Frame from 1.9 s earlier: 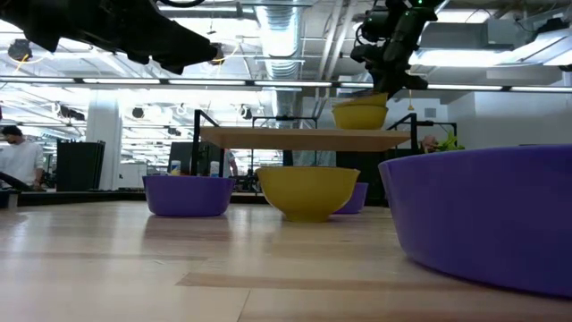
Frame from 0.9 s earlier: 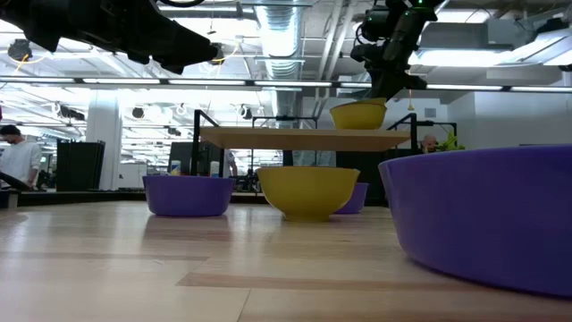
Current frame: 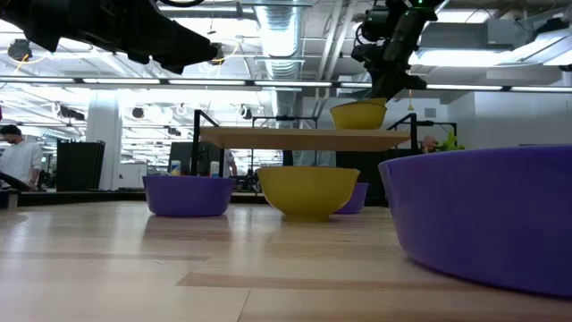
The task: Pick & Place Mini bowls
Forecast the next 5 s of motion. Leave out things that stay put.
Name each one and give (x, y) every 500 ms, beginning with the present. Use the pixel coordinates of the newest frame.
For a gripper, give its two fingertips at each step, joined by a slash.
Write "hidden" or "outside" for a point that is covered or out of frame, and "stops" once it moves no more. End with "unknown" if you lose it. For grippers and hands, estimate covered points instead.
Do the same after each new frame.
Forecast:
robot's left gripper: (220, 52)/(211, 45) (220, 52)/(211, 45) (220, 52)/(211, 45) (220, 51)/(211, 43) (221, 52)/(212, 43) (221, 54)/(213, 43) (221, 54)/(213, 43) (221, 54)/(213, 44) (220, 55)/(213, 44) (224, 77)/(216, 68) (224, 69)/(214, 58)
robot's right gripper: (373, 106)/(377, 108) (369, 105)/(381, 111) (369, 103)/(382, 109) (375, 78)/(386, 85) (387, 62)/(399, 62) (414, 67)/(424, 57) (396, 86)/(402, 74) (392, 95)/(397, 82) (398, 70)/(405, 57) (392, 38)/(403, 33) (373, 18)/(377, 24)

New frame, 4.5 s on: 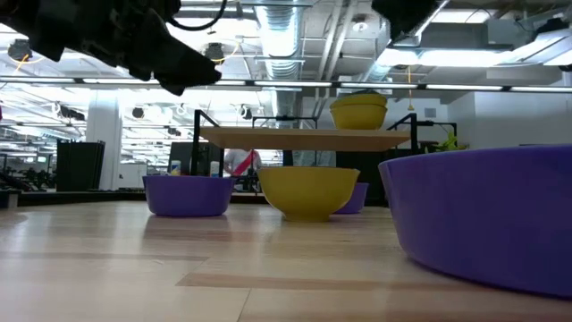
yellow bowl: (307, 192) (307, 192) (307, 192) (307, 192) (309, 192) (310, 190) (303, 186) (306, 189) (301, 183) (302, 173) (306, 165)
robot's left gripper: (224, 77)/(216, 68) (224, 69)/(214, 58) (241, 84)/(233, 74) (275, 147)/(267, 147) (277, 159)/(267, 170) (285, 165)/(278, 177) (282, 189)/(274, 203) (286, 187)/(279, 196) (290, 177)/(290, 177) (282, 170)/(281, 170) (293, 157)/(292, 158)
robot's right gripper: (392, 38)/(403, 33) (373, 18)/(377, 24) (380, 2)/(377, 16) outside/(388, 12) outside/(390, 11) outside/(390, 10) outside/(390, 10) outside/(390, 10) outside/(390, 10) outside/(381, 11) (380, 2)/(378, 15)

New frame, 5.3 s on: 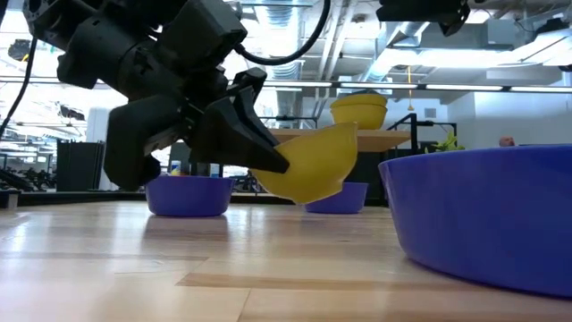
yellow bowl: (306, 165) (283, 78) (278, 58) (276, 71) (275, 74) (274, 76) (277, 78) (286, 79) (293, 68) (320, 55) (348, 41)
robot's left gripper: (288, 159)/(287, 159) (263, 66)/(262, 66) (243, 46)/(243, 47) (244, 60)/(243, 60) (243, 64)/(242, 64) (250, 72)/(250, 73) (263, 61)/(262, 62) (276, 57)/(275, 57) (288, 23)/(287, 24) (289, 24)/(285, 27) (261, 30)/(257, 29)
robot's right gripper: (377, 5)/(376, 18) (356, 16)/(360, 29) (341, 38)/(344, 52) (301, 38)/(305, 54) (302, 47)/(306, 62) (319, 57)/(324, 72) (313, 63)/(319, 76) (315, 77)/(320, 85) (317, 81)/(317, 82) (339, 83)/(339, 83) (358, 46)/(358, 46)

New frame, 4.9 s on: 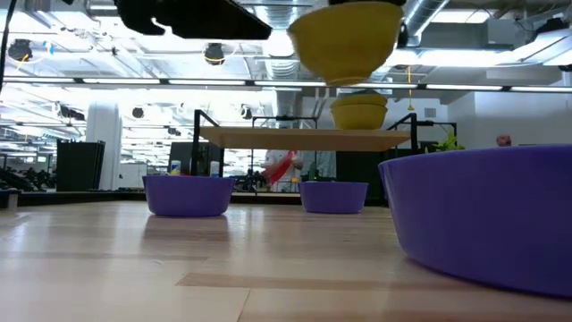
yellow bowl: (345, 43) (360, 31) (362, 46) (357, 75) (356, 92) (359, 94) (359, 96) (360, 106) stops
robot's left gripper: (273, 32)/(269, 32) (222, 47)/(216, 43) (225, 68)/(220, 63) (234, 69)/(233, 62) (239, 79)/(239, 72) (240, 77)/(239, 70) (240, 77)/(240, 70) (240, 77)/(240, 70) (240, 77)/(240, 70) (240, 77)/(239, 70) (236, 89)/(236, 83)
robot's right gripper: (354, 56)/(354, 56) (377, 25)/(377, 25) (379, 55)/(379, 55) (365, 69)/(365, 69) (371, 94)/(371, 94) (375, 95)/(375, 95) (374, 94)/(375, 95) (373, 94)/(376, 95) (376, 96)/(379, 97) (383, 98)/(386, 99) (365, 56)/(367, 57)

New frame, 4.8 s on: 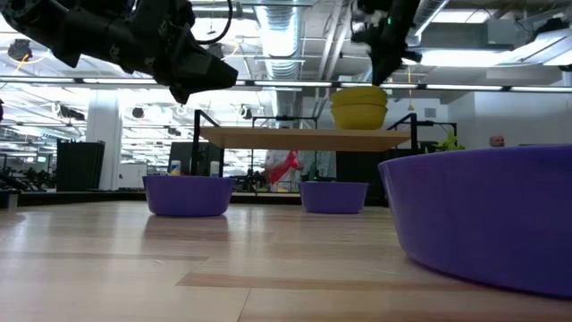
purple bowl: (189, 195) (189, 195) (189, 195) (189, 195) (189, 195) (189, 195) (189, 195) (189, 196) (211, 153) (245, 98) (265, 93)
robot's left gripper: (238, 82)/(238, 76) (233, 97)/(232, 91) (224, 105)/(223, 99) (225, 113)/(225, 108) (229, 146)/(228, 142) (191, 163)/(185, 162) (188, 169)/(180, 172) (179, 183)/(172, 187) (170, 182)/(170, 182) (258, 60)/(258, 60) (272, 85)/(272, 85)
robot's right gripper: (374, 86)/(377, 87) (362, 21)/(364, 23) (370, 14)/(370, 19) (383, 30)/(382, 34) (374, 44)/(373, 48) (385, 34)/(383, 39) stops

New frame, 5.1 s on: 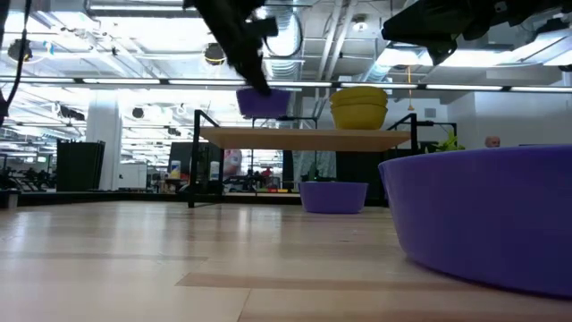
purple bowl: (264, 103) (264, 122) stops
purple bowl: (532, 219) (532, 219) (532, 219) (532, 219) (532, 219) (532, 219) (528, 218) (520, 216) (513, 215) stops
robot's left gripper: (269, 95)/(269, 95) (267, 124)/(267, 124) (265, 107)/(266, 107) (242, 82)/(243, 76) (211, 90)/(203, 78) (214, 103)/(207, 95) (214, 100)/(206, 90) stops
robot's right gripper: (384, 31)/(382, 35) (384, 31)/(382, 35) (384, 31)/(382, 35) (390, 47)/(388, 51) (441, 32)/(437, 41) (470, 73)/(457, 98) (496, 135)/(471, 163) (496, 180)/(480, 190) (536, 133)/(507, 153) outside outside

